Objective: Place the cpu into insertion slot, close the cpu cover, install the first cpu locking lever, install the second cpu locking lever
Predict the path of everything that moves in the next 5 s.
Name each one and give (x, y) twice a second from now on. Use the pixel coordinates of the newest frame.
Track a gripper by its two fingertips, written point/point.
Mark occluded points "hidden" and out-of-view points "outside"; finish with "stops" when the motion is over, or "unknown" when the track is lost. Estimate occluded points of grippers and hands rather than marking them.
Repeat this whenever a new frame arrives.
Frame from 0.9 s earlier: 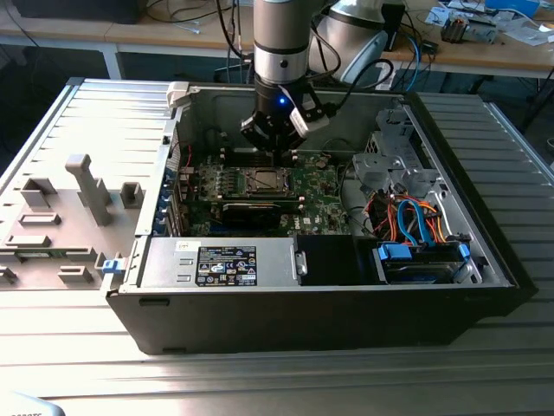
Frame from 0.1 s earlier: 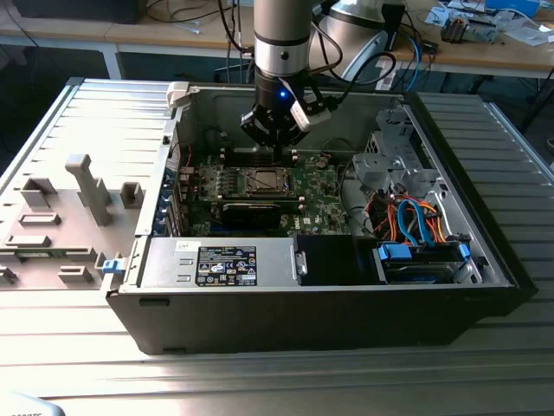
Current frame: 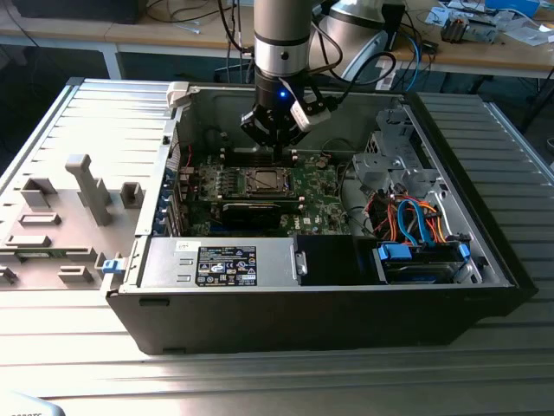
gripper: (277, 161)/(277, 161) (277, 161)/(277, 161) (277, 161)/(277, 161) (277, 164)/(277, 164) (278, 169)/(277, 169) (278, 174)/(278, 174) (277, 181)/(276, 181) (272, 183)/(272, 183) (268, 186)/(267, 186) (263, 189)/(262, 189) (255, 189)/(255, 189)

